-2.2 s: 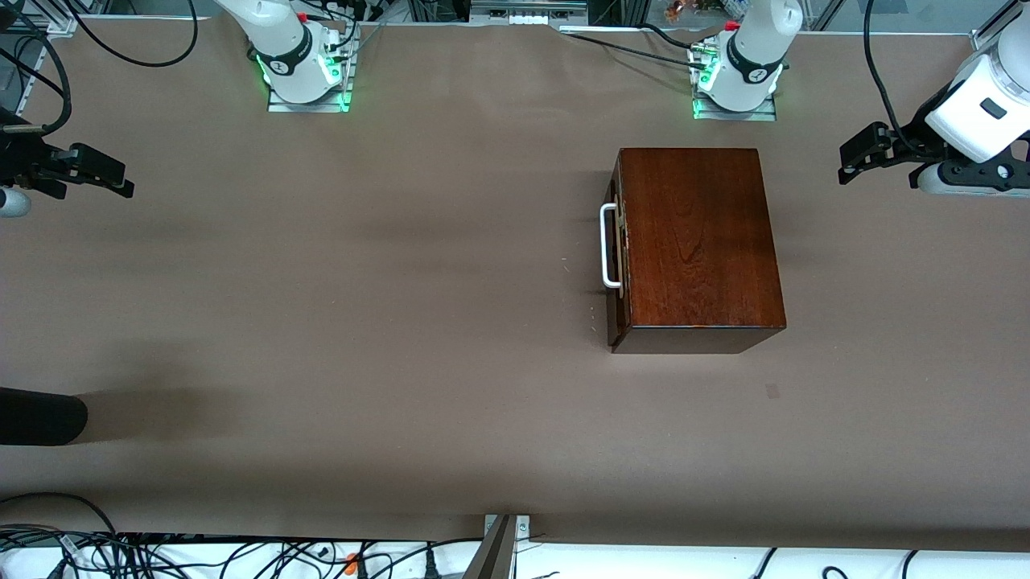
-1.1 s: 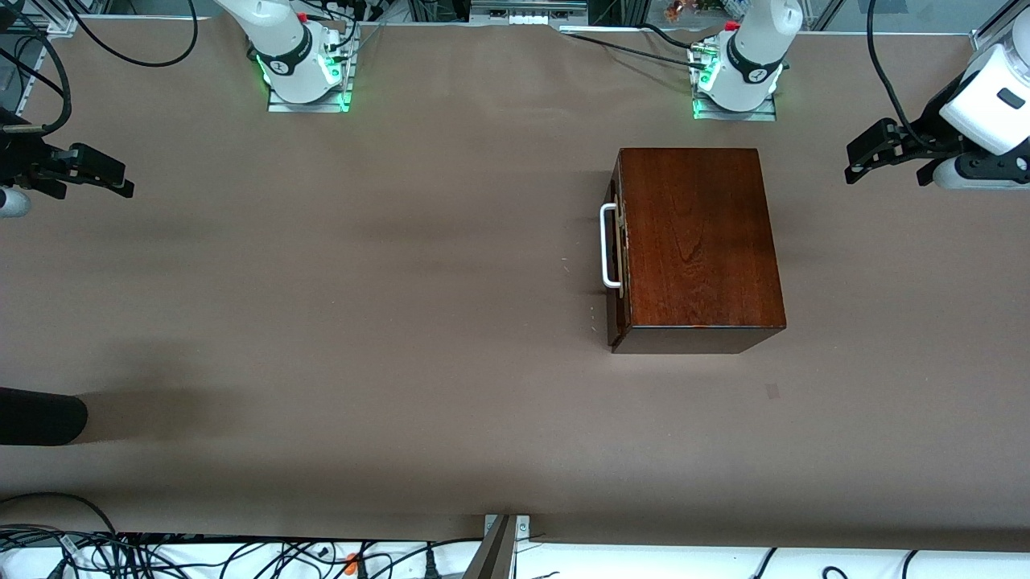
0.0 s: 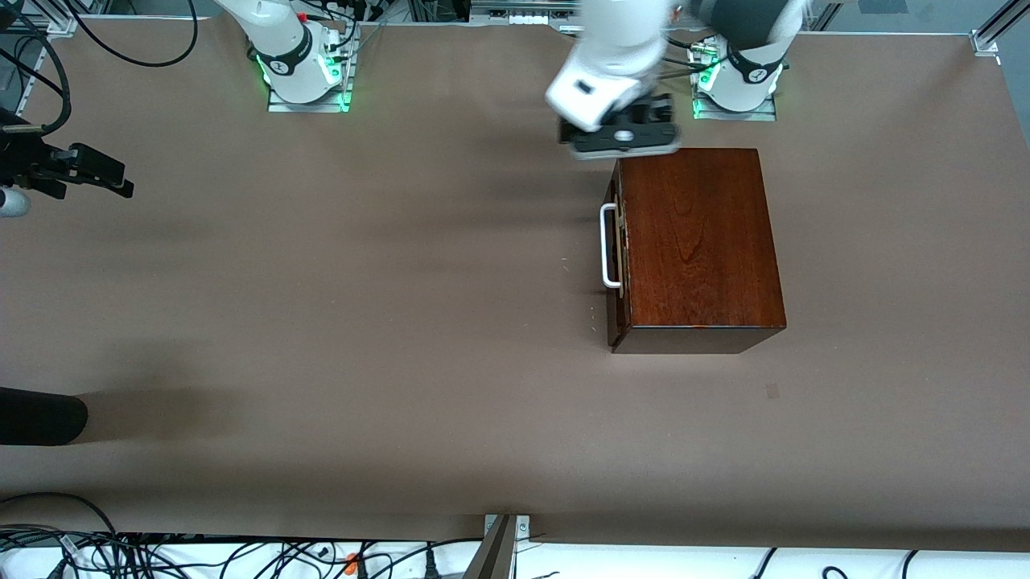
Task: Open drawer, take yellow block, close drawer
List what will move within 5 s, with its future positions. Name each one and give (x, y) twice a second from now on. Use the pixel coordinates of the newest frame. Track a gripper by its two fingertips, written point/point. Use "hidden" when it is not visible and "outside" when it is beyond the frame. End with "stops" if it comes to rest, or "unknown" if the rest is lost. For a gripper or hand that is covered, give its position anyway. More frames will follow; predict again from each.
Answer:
wooden drawer with white handle: (682, 246) (682, 246) (682, 246) (682, 246) (682, 246) (682, 246) (681, 246) (678, 246) (662, 246) (648, 246) (636, 246)
robot's left gripper: (582, 151)/(641, 146) (565, 191)/(618, 190) (565, 224)/(615, 225) (569, 236)/(616, 235) (570, 246)/(615, 244) (568, 247)/(613, 243) (566, 248)/(609, 244) (558, 249)/(601, 245) (544, 246)/(587, 241) (526, 245)/(569, 241) (514, 244)/(557, 240)

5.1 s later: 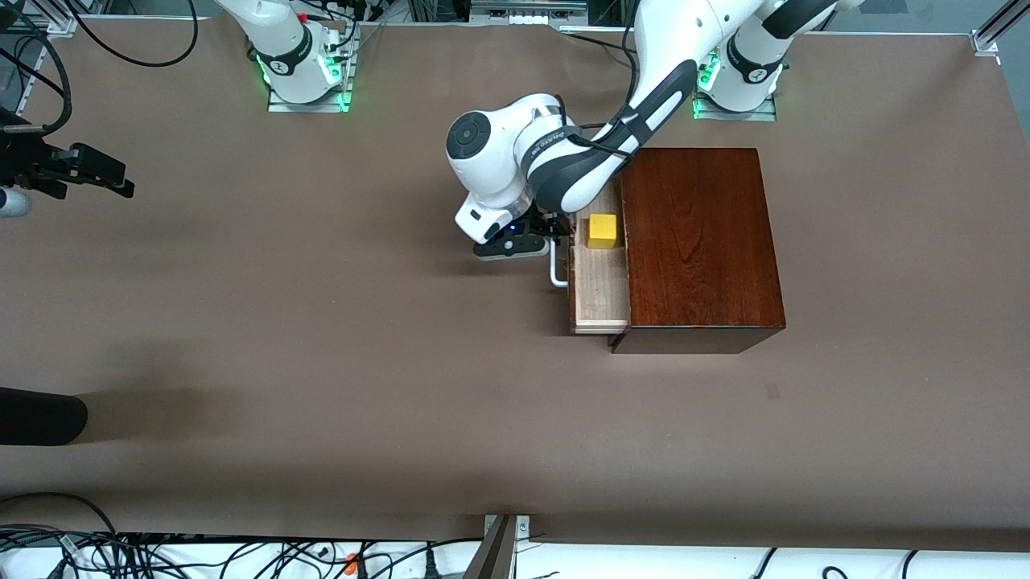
wooden drawer with white handle: (633, 246) (620, 246) (607, 246) stops
yellow block: (602, 230) (589, 230) (576, 230) stops
robot's left gripper: (512, 244)/(555, 240) (494, 242)/(537, 239) (486, 241)/(529, 238) (486, 241)/(529, 238) (485, 240)/(528, 237) (484, 239)/(528, 236) (473, 227)/(518, 223) (541, 223)/(596, 215) (673, 242)/(735, 230) (792, 236)/(856, 232) (838, 214)/(902, 216)
robot's right gripper: (67, 193)/(129, 192) (67, 193)/(129, 192) (67, 193)/(129, 192) (67, 193)/(130, 191) (68, 191)/(131, 190) (69, 191)/(131, 190) (69, 191)/(131, 190) (76, 191)/(136, 190) (152, 202)/(211, 195) (249, 201)/(301, 216) (397, 187)/(425, 229)

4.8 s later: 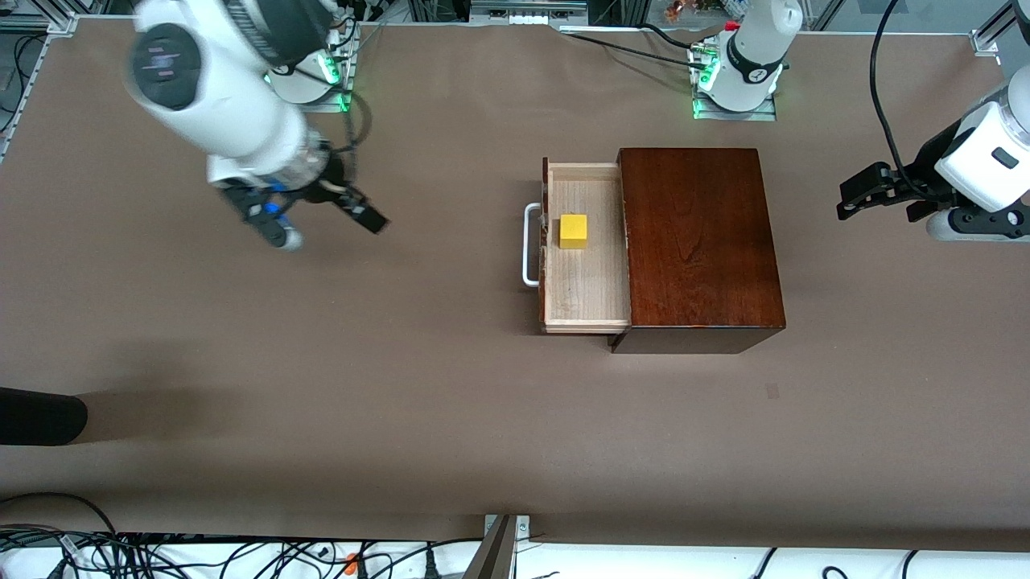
yellow block: (573, 230) (573, 230) (573, 230) (573, 230) (573, 230) (573, 230) (573, 230) (563, 231) (548, 233) (533, 235) (459, 259)
robot's right gripper: (344, 190)/(381, 225) (481, 177)/(500, 225) (558, 194)/(564, 241) (584, 206)/(585, 251) (580, 209)/(585, 251) (576, 199)/(582, 241) (572, 204)/(579, 244) (572, 217)/(576, 240) (579, 214)/(583, 238) (541, 220)/(548, 246) (459, 256)/(473, 283)

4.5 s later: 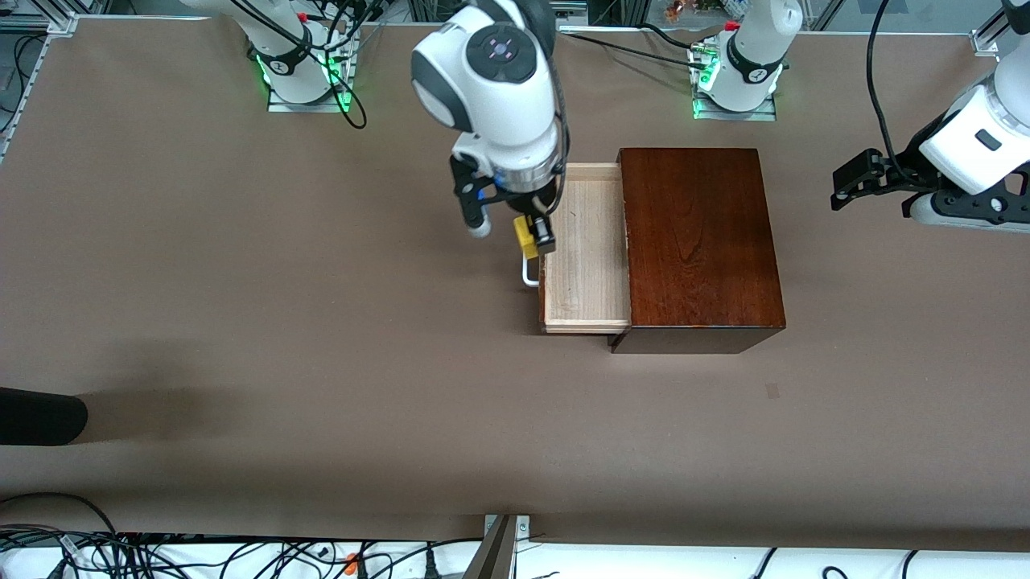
yellow block: (531, 235) (451, 262) (380, 283) (332, 288) (290, 293) stops
robot's left gripper: (836, 203)/(902, 210) (837, 196)/(904, 204) (771, 174)/(837, 192) (628, 112)/(684, 149) (558, 128)/(592, 176) (505, 133)/(521, 178) (497, 166)/(503, 213) (513, 198)/(511, 243) (516, 201)/(513, 244) (526, 208)/(521, 250) (537, 212)/(534, 254)
robot's right gripper: (535, 224)/(543, 250) (450, 259)/(464, 285) (359, 271)/(381, 290) (302, 276)/(329, 286) (276, 290)/(301, 290) (273, 292)/(298, 291) (277, 298)/(301, 297) (266, 293)/(308, 292) (227, 283)/(273, 281) (129, 255)/(187, 252) (65, 219)/(128, 217)

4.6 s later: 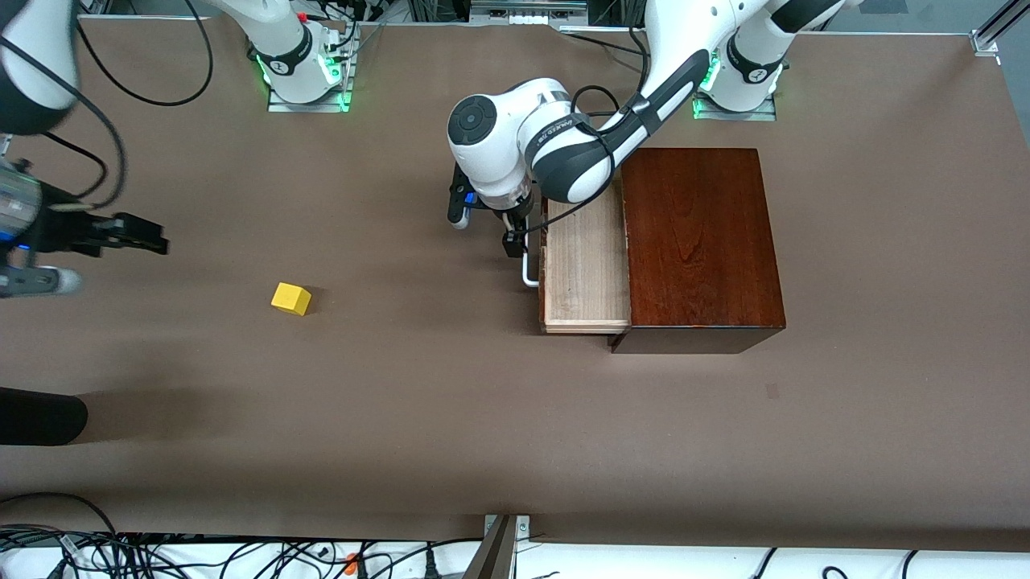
wooden drawer with white handle: (605, 246) (622, 246) (638, 246) (654, 246) (678, 246) stops
robot's left gripper: (528, 209)/(523, 251) (538, 212)/(535, 254) (562, 213)/(561, 256) (587, 210)/(588, 253) (613, 212)/(617, 255) (611, 211)/(619, 253) (587, 197)/(619, 230) (621, 182)/(678, 205) (716, 197)/(785, 206) (783, 199)/(850, 195) (819, 188)/(884, 187)
robot's right gripper: (102, 250)/(163, 248) (64, 219)/(125, 218) (54, 215)/(118, 214) (57, 199)/(120, 198) stops

